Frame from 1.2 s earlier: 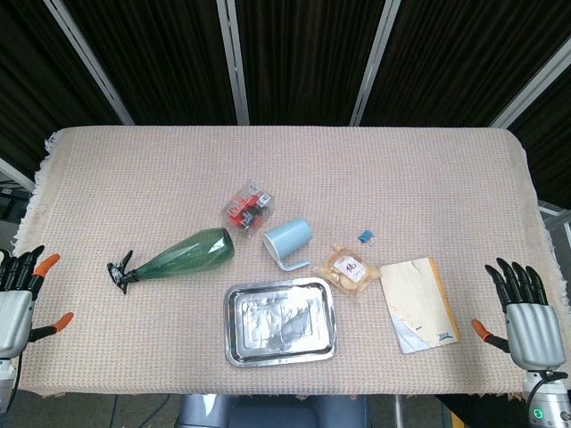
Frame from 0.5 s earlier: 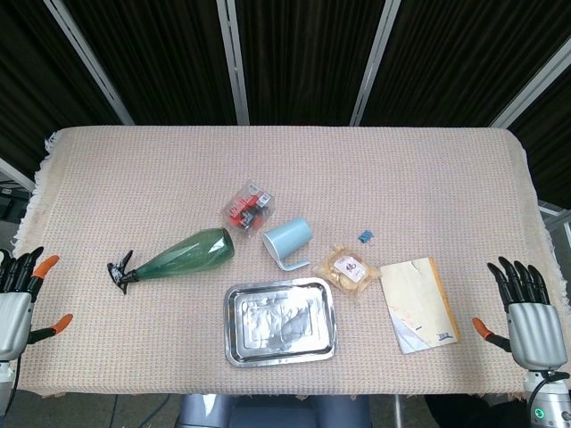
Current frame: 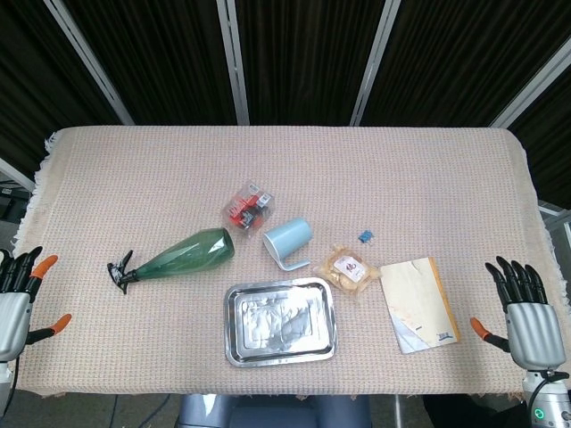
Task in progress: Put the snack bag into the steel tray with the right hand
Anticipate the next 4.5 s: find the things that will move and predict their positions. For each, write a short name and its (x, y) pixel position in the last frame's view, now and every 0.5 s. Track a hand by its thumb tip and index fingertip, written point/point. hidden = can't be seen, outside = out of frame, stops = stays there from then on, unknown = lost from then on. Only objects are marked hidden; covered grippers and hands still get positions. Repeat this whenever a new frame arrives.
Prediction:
clear snack bag: (348, 271) (348, 271) (348, 271) (348, 271) (346, 272) (344, 272) (330, 286) (300, 315) (285, 330) (286, 330)
right robot hand: (471, 319)/(486, 264) (430, 313)/(437, 252) (379, 304)/(373, 240) (354, 298)/(342, 240) (351, 299)/(338, 247) (349, 297)/(338, 254) (335, 305)/(324, 269) (310, 330)/(290, 287) (317, 325)/(295, 271) (345, 300)/(330, 247)

